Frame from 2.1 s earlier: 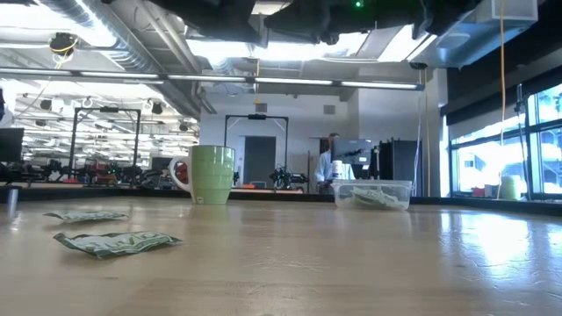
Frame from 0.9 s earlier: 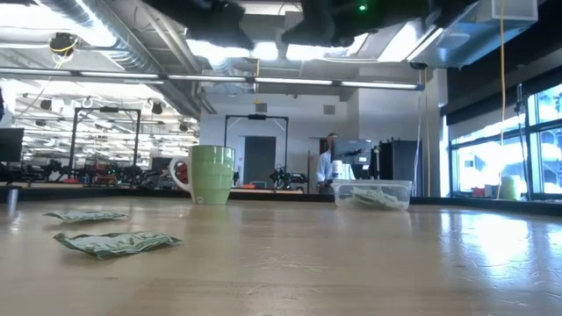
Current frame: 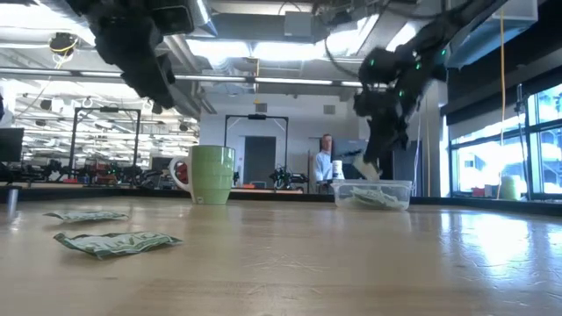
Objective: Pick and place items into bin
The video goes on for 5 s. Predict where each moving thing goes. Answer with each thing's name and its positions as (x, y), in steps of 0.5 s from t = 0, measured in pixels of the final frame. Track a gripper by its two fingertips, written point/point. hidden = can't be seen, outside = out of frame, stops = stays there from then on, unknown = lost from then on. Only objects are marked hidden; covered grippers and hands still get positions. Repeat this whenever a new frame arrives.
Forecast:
green and white tea packet: (366, 169) (371, 189) (372, 193) stops
green and white tea packet: hidden hidden hidden hidden hidden hidden hidden hidden hidden (86, 142) (215, 74)
robot's left gripper: (169, 105)/(164, 97) (148, 113)/(142, 105) (148, 112)/(142, 105) (148, 112)/(142, 105) (76, 141)/(68, 137) outside outside outside outside (113, 142)/(113, 142) (222, 59)/(222, 59)
robot's right gripper: (364, 161)/(365, 161) (369, 181)/(369, 181) (376, 184)/(377, 184) (372, 180)/(375, 183) (355, 153)/(358, 158) (347, 144)/(350, 148) (346, 143)/(349, 148) (346, 143)/(349, 148) (346, 142)/(348, 147) (313, 93)/(311, 99) (283, 32)/(284, 35)

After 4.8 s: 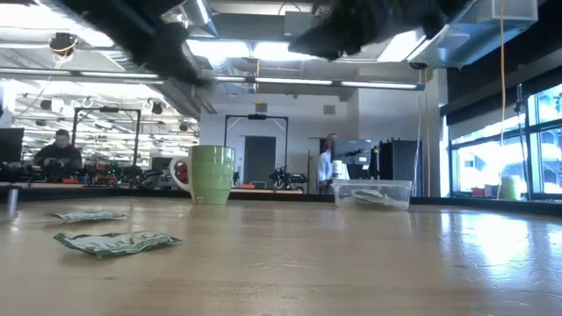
green and white tea packet: (201, 91) (236, 47) (260, 19) (266, 15) (267, 15) (271, 16) (293, 38) (344, 126) (365, 172) (372, 189) (372, 192)
robot's left gripper: (200, 83)/(200, 83) (235, 33)/(235, 33) (251, 32)/(251, 32) (256, 18)/(256, 18) (256, 16)/(257, 16) (260, 13)/(260, 13) (241, 38)/(246, 39) (208, 74)/(204, 67) (175, 84)/(170, 76) (147, 98)/(142, 89) (61, 121)/(49, 115)
robot's right gripper: (291, 49)/(289, 53) (281, 22)/(283, 27) (271, 16)/(275, 23) (271, 8)/(275, 16) (272, 9)/(274, 13) (273, 11)/(273, 12) (294, 30)/(294, 30) (355, 125)/(355, 125) (369, 170)/(370, 170) (374, 178)/(377, 180) (370, 162)/(375, 162)

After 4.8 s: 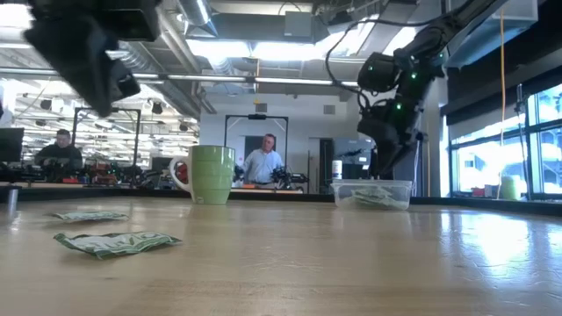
green and white tea packet: (87, 216) (88, 217) (88, 217) (90, 218) (94, 217) (95, 215) (169, 141) (213, 80) (246, 27) (264, 3) (269, 2)
robot's left gripper: (104, 113)/(95, 105) (79, 173)/(63, 172) (100, 198)/(84, 199) (89, 225)/(80, 226) (98, 224)/(85, 227) (98, 220)/(98, 220) (167, 144)/(167, 144) (242, 44)/(242, 44) outside outside outside
robot's right gripper: (378, 172)/(383, 172) (366, 159)/(371, 160) (366, 160)/(371, 160) (367, 160)/(372, 161) (367, 160)/(372, 161) (364, 156)/(369, 156) (315, 84)/(313, 86) (311, 30)/(305, 33) (293, 5)/(283, 12) outside/(278, 3) outside

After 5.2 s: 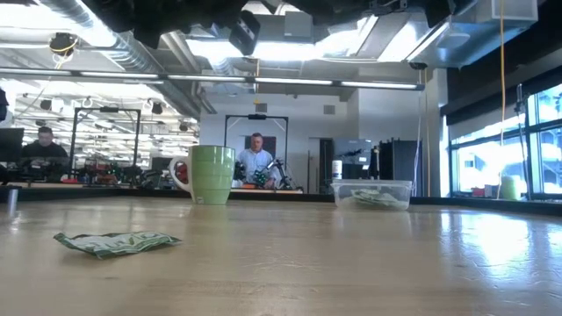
green and white tea packet: (270, 2) (272, 2) (280, 19) (315, 95) (339, 138) (364, 182) (369, 190) stops
green and white tea packet: hidden hidden hidden hidden hidden hidden hidden hidden hidden (11, 176) (101, 139)
robot's left gripper: outside outside outside (210, 74)/(199, 67) (136, 122)/(122, 117) (77, 124)/(57, 115) outside outside outside outside (138, 136)/(138, 136)
robot's right gripper: outside outside outside (329, 102)/(329, 102) (364, 158)/(364, 158) (367, 172)/(370, 174) (367, 170)/(372, 171) (367, 170)/(373, 171) (366, 170)/(372, 171) (363, 168)/(368, 169) (327, 128)/(329, 131)

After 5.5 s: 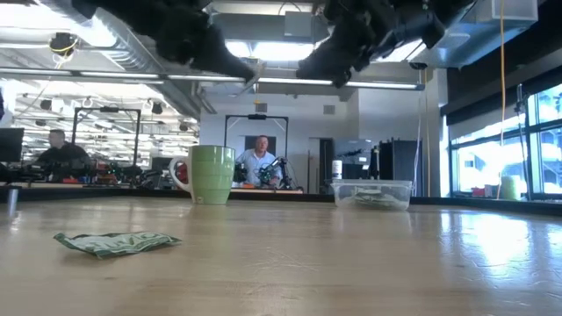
green and white tea packet: (252, 77) (266, 40) (273, 22) (274, 17) (275, 12) (308, 70) (342, 128) (363, 167) (366, 178) (370, 189) (370, 189)
robot's left gripper: (250, 76)/(250, 76) (265, 34)/(265, 34) (267, 18)/(267, 18) (268, 10)/(269, 10) (270, 8)/(270, 8) (250, 30)/(256, 33) (229, 51)/(223, 43) (203, 62)/(197, 52) (184, 66)/(175, 55) (141, 98)/(122, 87) (101, 97)/(73, 84)
robot's right gripper: (300, 69)/(298, 77) (286, 45)/(287, 59) (277, 11)/(279, 28) (275, 15)/(277, 26) (276, 19)/(276, 20) (289, 31)/(289, 31) (360, 124)/(360, 124) (368, 171)/(368, 172) (377, 180)/(381, 181) (359, 129)/(363, 130) (348, 102)/(352, 106)

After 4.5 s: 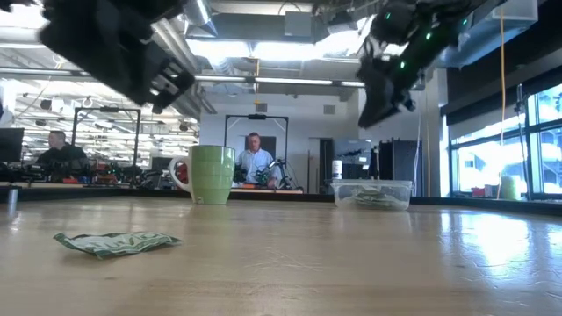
green and white tea packet: (116, 244) (116, 244) (114, 244) (111, 243) (109, 236) (95, 230) (243, 11) hidden hidden hidden hidden
robot's left gripper: (141, 98)/(122, 87) (101, 97)/(73, 84) (110, 150)/(73, 145) (124, 233)/(91, 239) (118, 234)/(91, 241) (100, 222)/(99, 222) outside outside outside outside outside
robot's right gripper: (359, 129)/(363, 130) (348, 102)/(352, 106) (347, 101)/(352, 104) (357, 108)/(361, 112) (358, 109)/(362, 113) (358, 109)/(362, 113) (343, 35)/(337, 41) outside outside outside outside

